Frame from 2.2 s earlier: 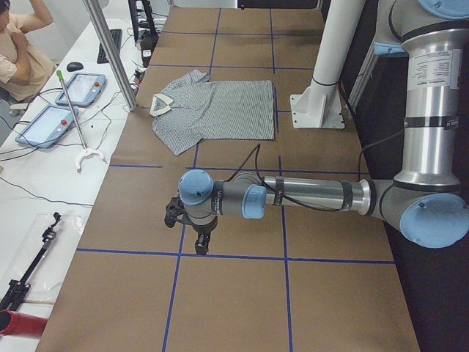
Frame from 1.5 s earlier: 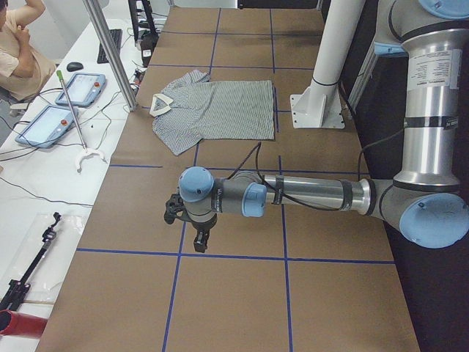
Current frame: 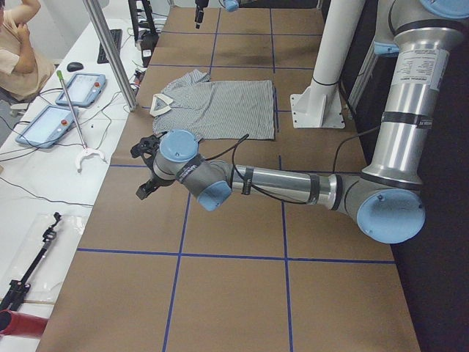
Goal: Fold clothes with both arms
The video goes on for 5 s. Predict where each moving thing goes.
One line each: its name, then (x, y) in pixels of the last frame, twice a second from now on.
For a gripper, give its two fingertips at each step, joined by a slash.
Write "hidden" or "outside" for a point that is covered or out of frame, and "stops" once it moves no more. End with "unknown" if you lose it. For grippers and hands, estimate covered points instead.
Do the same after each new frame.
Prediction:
robot's right gripper: (198, 31)/(197, 25) (189, 59)/(191, 55) (195, 71)/(196, 69) (195, 72)/(196, 69) (195, 72)/(196, 69) (196, 73)/(196, 70) (196, 73)/(196, 71) (194, 71)/(194, 71) (192, 69)/(192, 69) (187, 78)/(187, 78) (186, 87)/(186, 87)

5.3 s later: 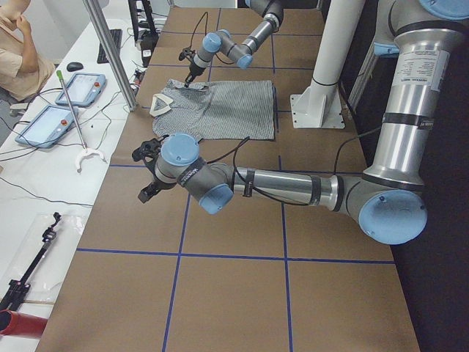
robot's left gripper: (147, 198)/(168, 182) (147, 198)/(168, 182) (154, 190)/(173, 174) (159, 168)/(170, 153) (169, 152)/(173, 142) (170, 152)/(173, 143) (172, 155)/(173, 148) (173, 156)/(174, 148) (173, 156)/(175, 149) (175, 156)/(176, 149) (176, 153)/(177, 150)
robot's right gripper: (186, 88)/(186, 88) (185, 89)/(188, 85) (183, 80)/(186, 71) (192, 53)/(191, 45) (199, 41)/(197, 35) stops

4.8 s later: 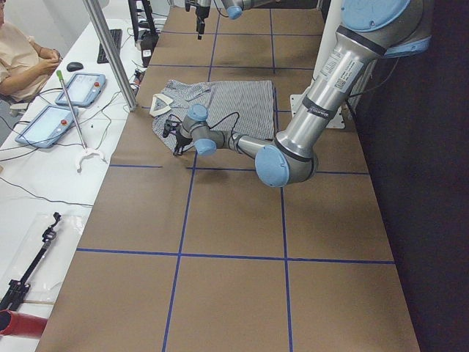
robot's left gripper: (176, 156)/(177, 150) (177, 146)/(177, 145) (178, 128)/(178, 128) (183, 116)/(183, 116) (185, 113)/(186, 106) (192, 113)/(195, 100) (217, 119)/(220, 104) (256, 130)/(257, 115) (273, 138)/(272, 126) (274, 140)/(272, 131) (273, 140)/(272, 132)
robot's right gripper: (200, 41)/(198, 34) (200, 41)/(198, 34) (200, 41)/(198, 34) (199, 41)/(198, 34) (199, 41)/(198, 34) (207, 50)/(208, 44) (237, 69)/(239, 63) (260, 75)/(261, 69) stops

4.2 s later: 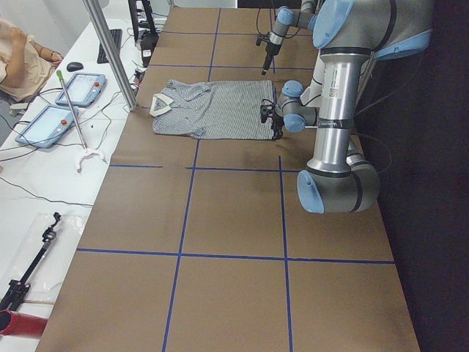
robot's left gripper: (273, 139)/(272, 129) (273, 141)/(272, 131) (272, 139)/(272, 134) (271, 135)/(271, 135) (271, 131)/(271, 131) (271, 129)/(271, 128) (271, 128)/(271, 128) (271, 128)/(271, 127) (272, 122)/(272, 122) (287, 92)/(287, 92) (275, 86)/(275, 86)
robot's right gripper: (263, 76)/(264, 69) (263, 76)/(264, 69) (262, 76)/(263, 69) (262, 76)/(264, 70) (267, 81)/(269, 76) (270, 84)/(271, 80) (269, 86)/(270, 82) (268, 84)/(268, 84) (266, 78)/(267, 78) (274, 49)/(274, 49) (268, 44)/(268, 43)

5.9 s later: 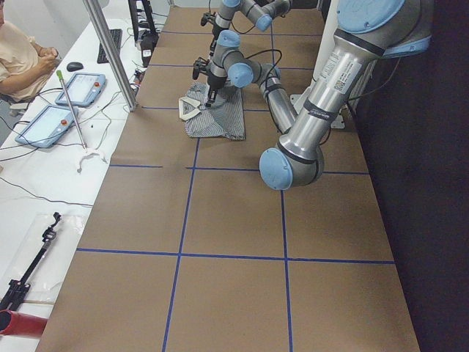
robot's left gripper: (204, 109)/(204, 108) (187, 126)/(187, 126) (189, 134)/(189, 134) (191, 135)/(191, 135) (191, 135)/(191, 135) (193, 134)/(196, 125) (206, 137)/(211, 123) (230, 137)/(231, 127) (236, 134)/(236, 132) stops
robot's right gripper: (208, 60)/(208, 60) (195, 77)/(195, 76) (195, 81)/(195, 81) (192, 78)/(192, 77) (191, 78)/(192, 77) (190, 79)/(192, 72) (198, 67)/(199, 59) stops

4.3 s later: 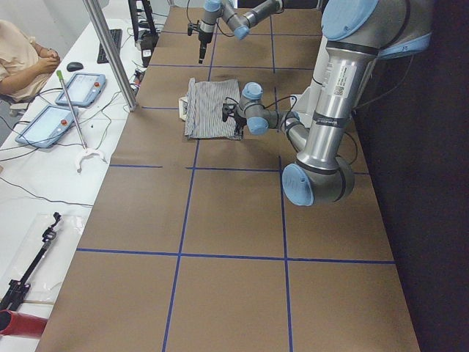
striped polo shirt: (213, 109) (213, 109) (213, 109) (213, 109) (211, 110) (202, 120) (193, 130) stops
robot's left gripper: (236, 135)/(236, 132) (237, 137)/(237, 133) (240, 138)/(240, 134) (240, 137)/(240, 136) (225, 141)/(225, 141) (182, 153)/(182, 153) (155, 159)/(155, 159) (150, 165)/(154, 160) (150, 166)/(160, 154) stops
robot's right gripper: (201, 65)/(201, 57) (201, 65)/(202, 57) (201, 65)/(202, 58) (201, 65)/(202, 58) (201, 66)/(202, 58) (201, 66)/(202, 58) (201, 66)/(201, 58) (199, 74)/(202, 66) (190, 92)/(196, 88) (187, 103)/(193, 100) (188, 106)/(193, 103)

